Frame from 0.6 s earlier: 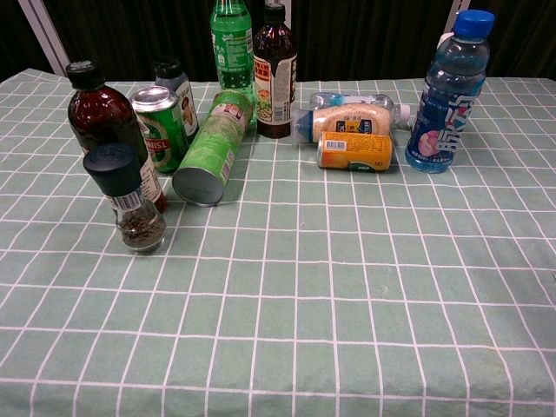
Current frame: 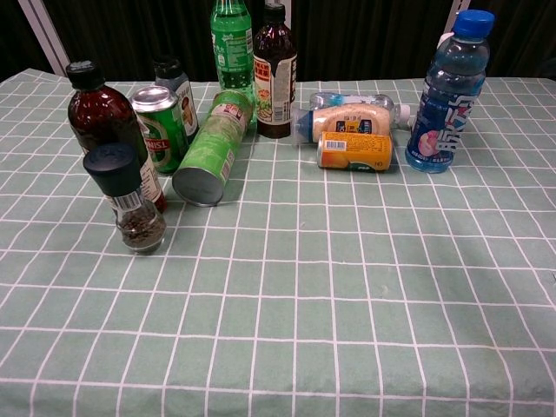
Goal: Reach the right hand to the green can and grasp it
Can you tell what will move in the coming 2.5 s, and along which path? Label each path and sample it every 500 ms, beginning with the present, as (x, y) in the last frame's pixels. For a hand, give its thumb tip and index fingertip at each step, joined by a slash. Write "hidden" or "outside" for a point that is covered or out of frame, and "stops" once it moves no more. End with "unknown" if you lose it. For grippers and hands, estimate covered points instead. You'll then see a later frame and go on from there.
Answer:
green Pringles chip can: (213, 147) (213, 147) (213, 147) (214, 146) (195, 132) (217, 76)
five-fingered robot hand: outside (334, 194)/(233, 117) (263, 184)/(170, 139) (235, 181)/(172, 156) (212, 169)/(152, 142) (265, 136)/(174, 78)

